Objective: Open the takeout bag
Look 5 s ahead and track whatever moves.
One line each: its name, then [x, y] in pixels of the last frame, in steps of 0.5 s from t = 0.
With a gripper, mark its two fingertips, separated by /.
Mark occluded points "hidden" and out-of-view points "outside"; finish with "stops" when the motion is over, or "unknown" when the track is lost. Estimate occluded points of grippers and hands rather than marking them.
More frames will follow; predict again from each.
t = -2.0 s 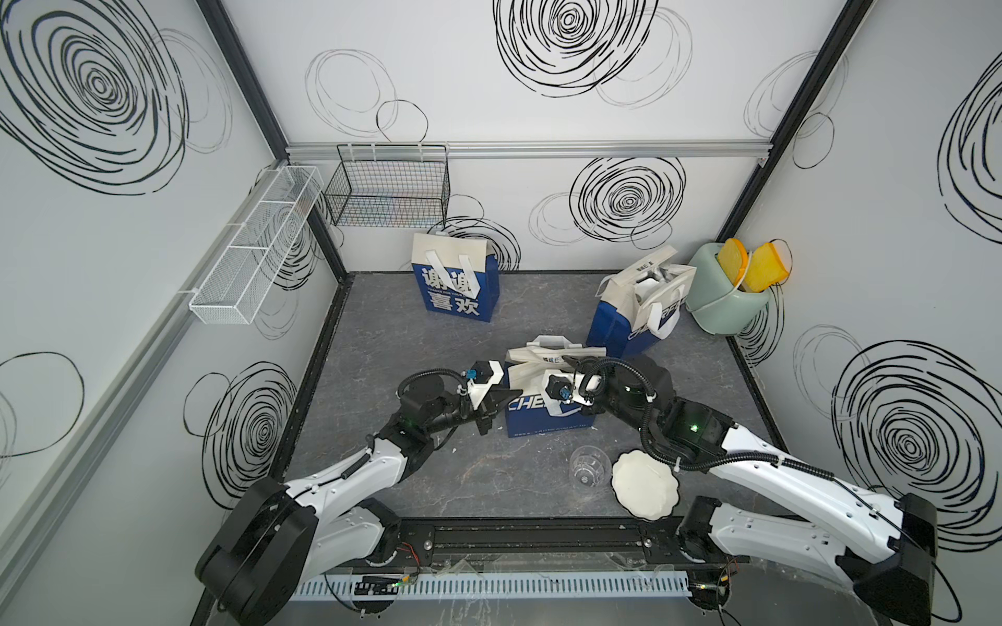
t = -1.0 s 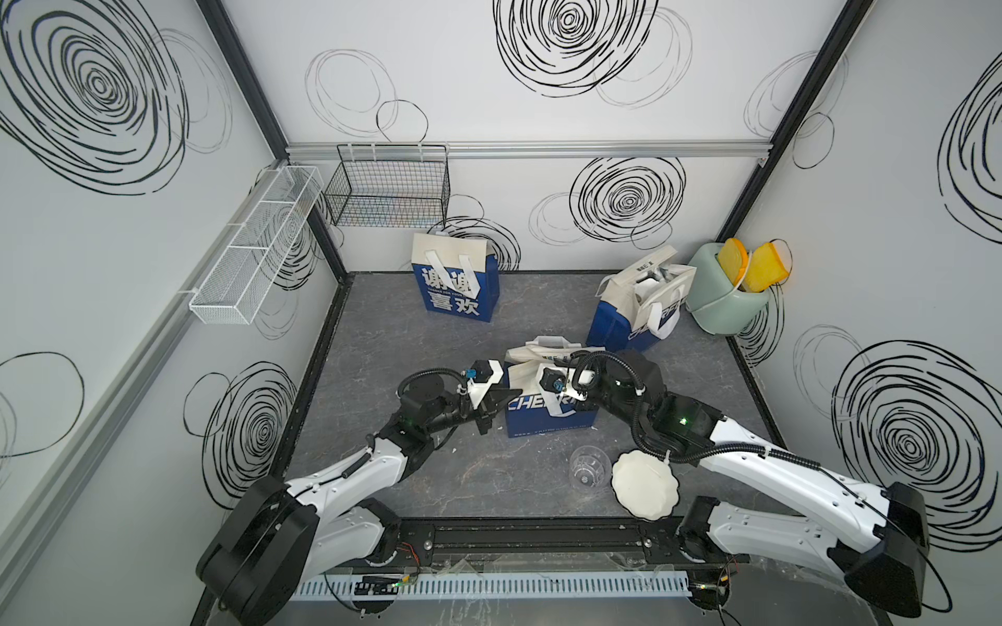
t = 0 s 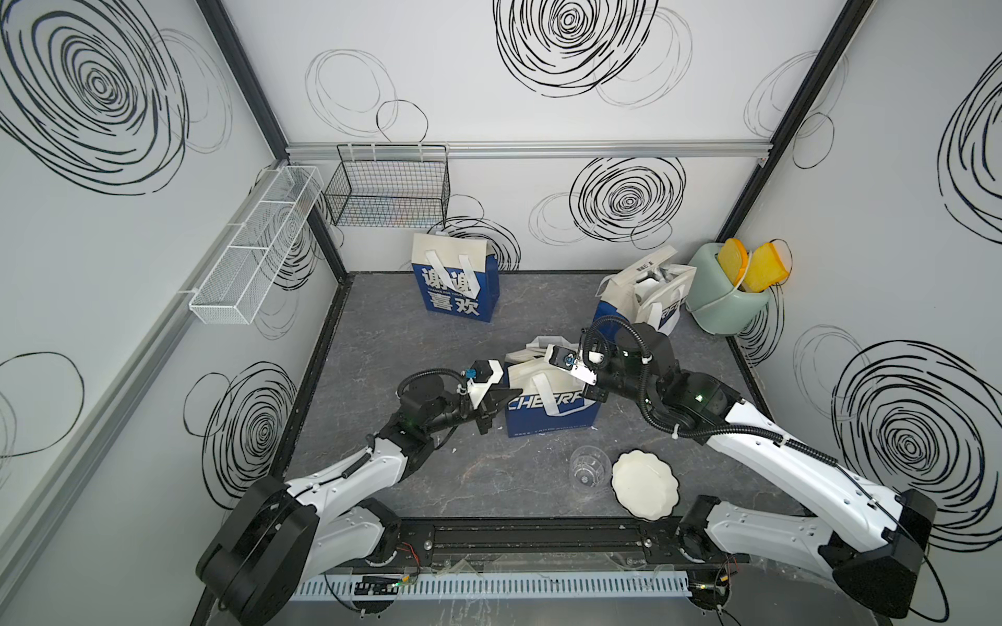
blue and cream takeout bag: [553, 388] [554, 387] [556, 386] [557, 385] [557, 385] [557, 385] [561, 385] [570, 383] [590, 366] [609, 355] [626, 359]
robot's left gripper: [522, 390]/[522, 391] [522, 390]/[522, 391] [522, 390]/[522, 391] [521, 390]/[522, 391] [521, 387]/[525, 394] [512, 374]/[528, 400] [520, 391]/[532, 408] [534, 398]/[535, 399] [550, 370]/[551, 371] [572, 354]/[573, 354] [606, 361]/[607, 362]
robot's right gripper: [560, 358]/[560, 357] [562, 354]/[562, 354] [564, 340]/[564, 340] [561, 334]/[562, 330] [558, 327]/[570, 307] [572, 327]/[589, 307] [593, 346]/[612, 327] [614, 357]/[634, 345] [637, 345]/[659, 336] stops

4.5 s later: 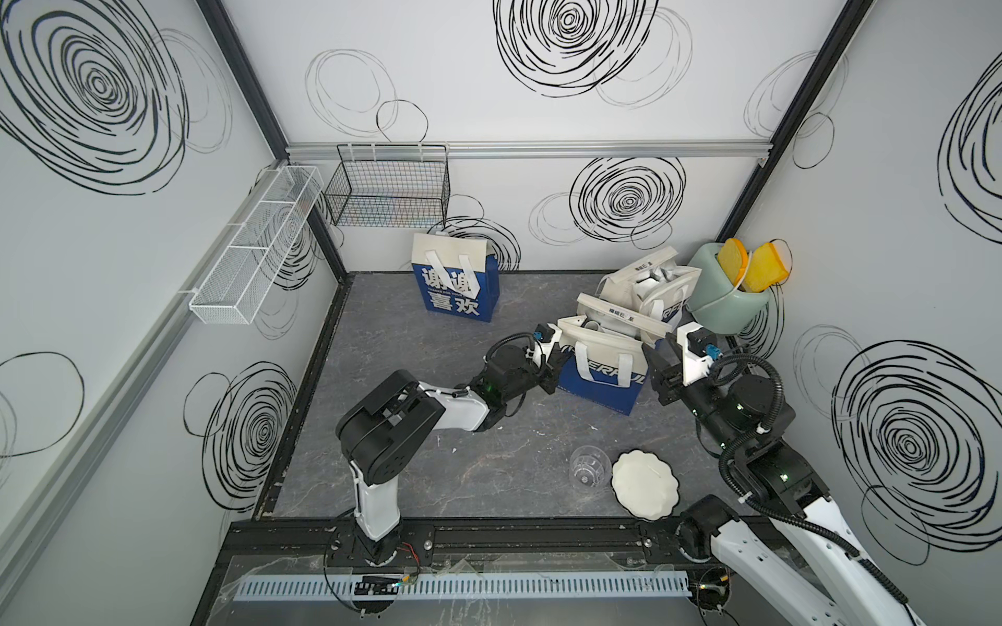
blue and cream takeout bag: [609, 355] [626, 359] [643, 362] stops
blue and cream takeout bag: [456, 277] [456, 277] [456, 277] [456, 277] [456, 277] [456, 277] [454, 278] [458, 299] [470, 343] [477, 366] [480, 371]
robot's left gripper: [572, 354]/[573, 354] [606, 361]/[607, 362] [583, 369]/[599, 386] [470, 330]/[498, 338] [438, 347]/[469, 349] [419, 367]/[452, 373] [415, 376]/[448, 383] [410, 375]/[444, 381] [408, 375]/[442, 380] [411, 375]/[444, 379] [419, 379]/[449, 378]
robot's right gripper: [642, 345]/[664, 336] [644, 344]/[666, 336] [645, 338]/[668, 329] [596, 309]/[615, 299] [496, 293]/[513, 285] [474, 268]/[489, 262] [475, 267]/[477, 267] [472, 284]/[472, 284] [493, 346]/[493, 346] [504, 372]/[510, 368] [524, 360]/[538, 349]

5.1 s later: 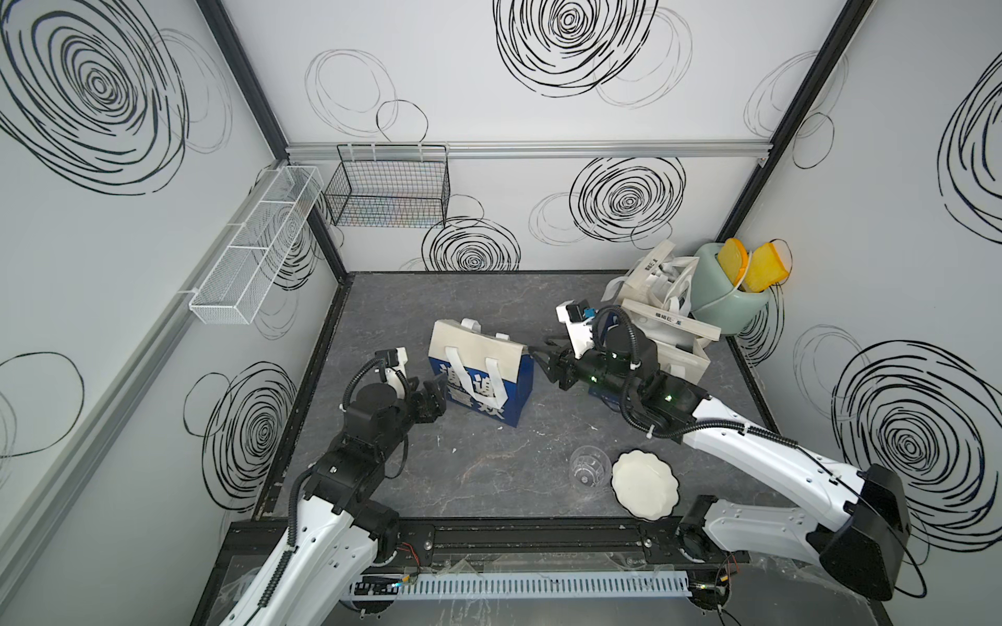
blue and cream takeout bag: [481, 371] [481, 371] [479, 373] [473, 382] [462, 388] [460, 388] [460, 388] [460, 389] [460, 389] [458, 396] [468, 390]
robot's left gripper: [417, 379]/[445, 375] [413, 379]/[437, 371] [417, 389]/[439, 378] [417, 388]/[439, 376] [395, 391]/[419, 375] [394, 380]/[418, 369] [416, 399]/[441, 395] [415, 404]/[442, 403] [415, 410]/[442, 410] stops
robot's right gripper: [530, 348]/[544, 339] [528, 336]/[541, 330] [525, 347]/[538, 341] [506, 384]/[516, 375] [487, 419]/[497, 407] [498, 397]/[508, 386] [504, 330]/[513, 318] [473, 329]/[474, 317] [473, 341]/[471, 331] [468, 345]/[468, 345] [497, 337]/[497, 337]

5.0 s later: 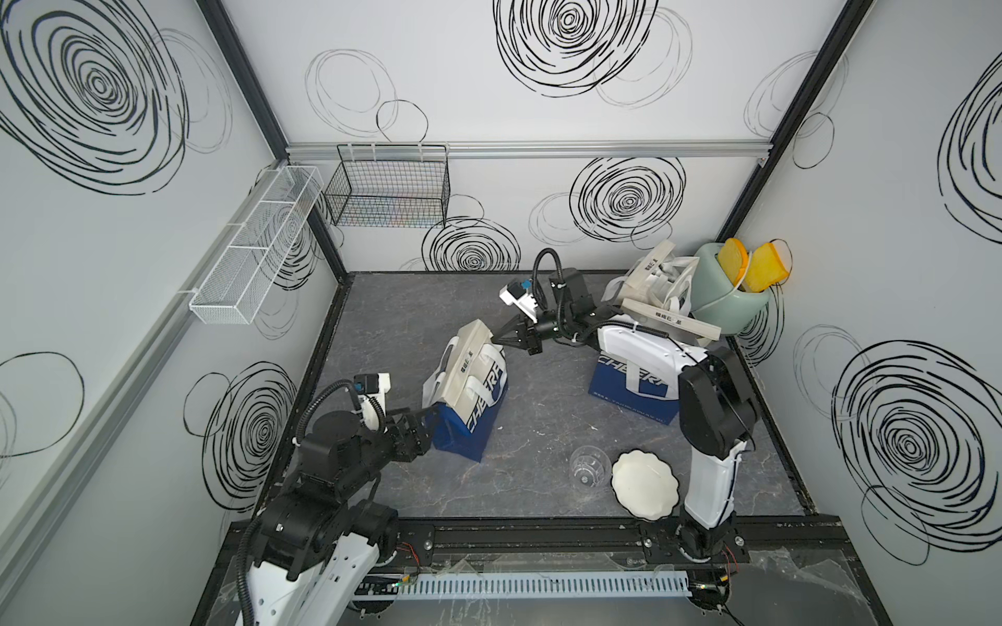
blue and cream takeout bag: [467, 391] [490, 372] [481, 383] [494, 383] stops
robot's left gripper: [410, 410]/[438, 409] [409, 405]/[437, 401] [419, 396]/[443, 390] [432, 395]/[454, 392] [458, 404]/[474, 408] [464, 402]/[472, 405] stops
robot's right gripper: [493, 339]/[493, 339] [525, 334]/[525, 334] [519, 350]/[519, 350] [538, 355]/[538, 355] [542, 357]/[543, 357] [542, 357]/[551, 353] [541, 344]/[553, 335] [495, 386]/[503, 356] [468, 395]/[469, 370] [464, 371]/[466, 353] [465, 364]/[466, 355]

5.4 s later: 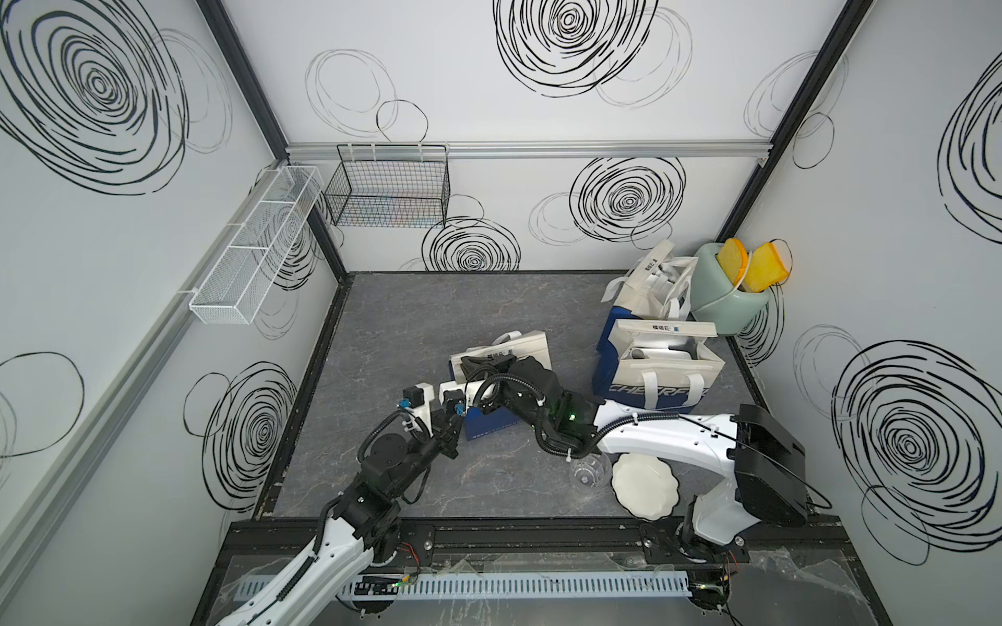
robot's right gripper: [465, 363]/[465, 357] [464, 367]/[465, 358] [470, 375]/[472, 362] [470, 375]/[472, 362] [471, 368]/[472, 356] [472, 362]/[472, 356] [471, 360]/[471, 360] [474, 360]/[474, 360] [477, 357]/[477, 356] [478, 358]/[480, 353] [476, 350]/[483, 331]

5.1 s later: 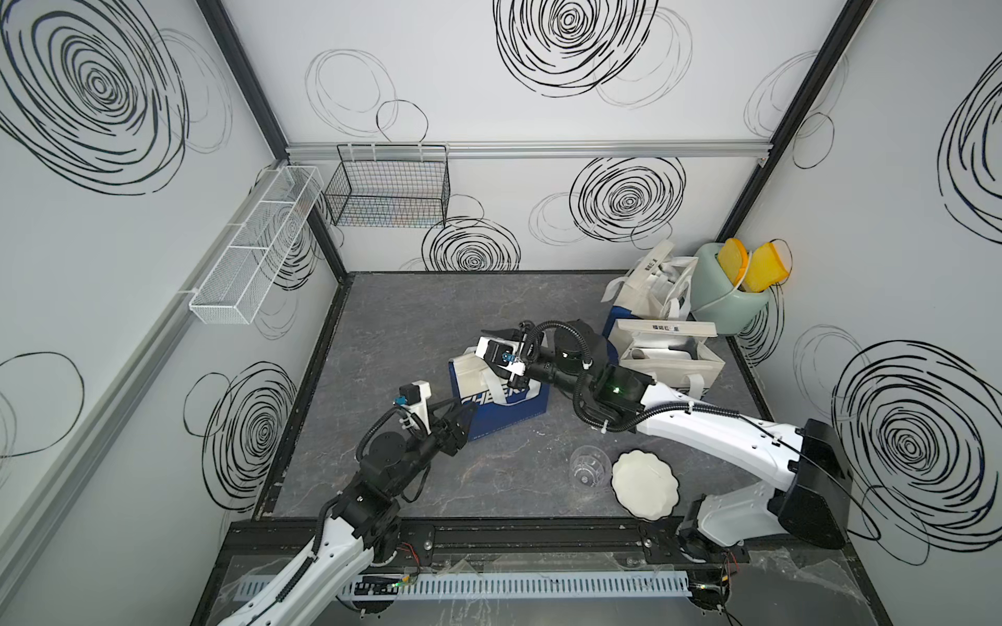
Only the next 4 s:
robot's left gripper: [457, 399]/[474, 404] [471, 395]/[480, 399] [486, 403]/[487, 404] stops
robot's right gripper: [476, 352]/[483, 333] [486, 354]/[493, 334] [494, 377]/[499, 358] [484, 397]/[486, 378] [481, 382]/[484, 367] [482, 376]/[485, 362] [483, 374]/[483, 371] [482, 371]/[482, 370] [488, 363]/[488, 362]

